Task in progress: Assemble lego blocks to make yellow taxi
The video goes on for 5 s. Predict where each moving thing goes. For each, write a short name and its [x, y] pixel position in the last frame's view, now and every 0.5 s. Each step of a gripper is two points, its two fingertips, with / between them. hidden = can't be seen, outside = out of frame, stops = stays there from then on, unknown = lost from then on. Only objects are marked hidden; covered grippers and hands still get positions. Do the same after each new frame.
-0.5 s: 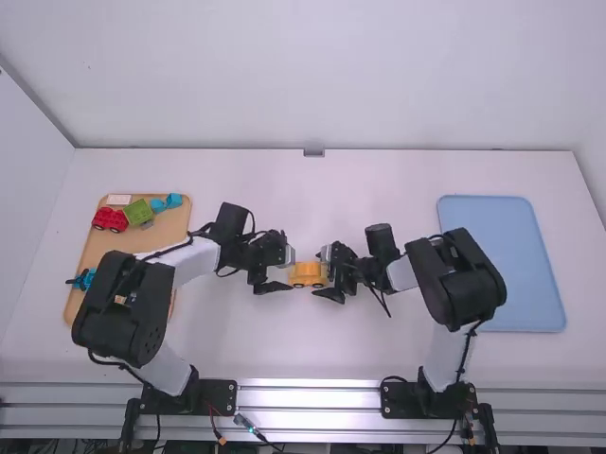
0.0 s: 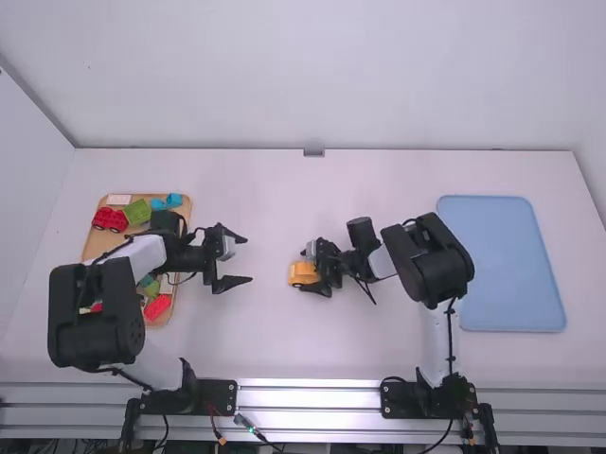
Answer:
yellow toy taxi: [307, 274] [321, 260] [334, 246] [445, 219] [461, 237] [476, 255] stops
robot's left gripper: [249, 242]/[253, 279] [247, 240]/[251, 279] [246, 232]/[254, 269] [234, 224]/[253, 256] [232, 224]/[252, 253] [227, 217]/[250, 241] [244, 206]/[275, 225] [232, 204]/[268, 217] [185, 211]/[217, 214] [191, 249]/[208, 250] [200, 271]/[204, 271]
robot's right gripper: [301, 287]/[302, 254] [298, 279]/[299, 260] [325, 256]/[331, 239] [429, 224]/[447, 215] [468, 241]/[489, 241] [460, 242]/[496, 246] [423, 210]/[464, 207] [355, 220]/[391, 202] [406, 227]/[437, 225] [419, 262]/[436, 262] [425, 272]/[429, 272]

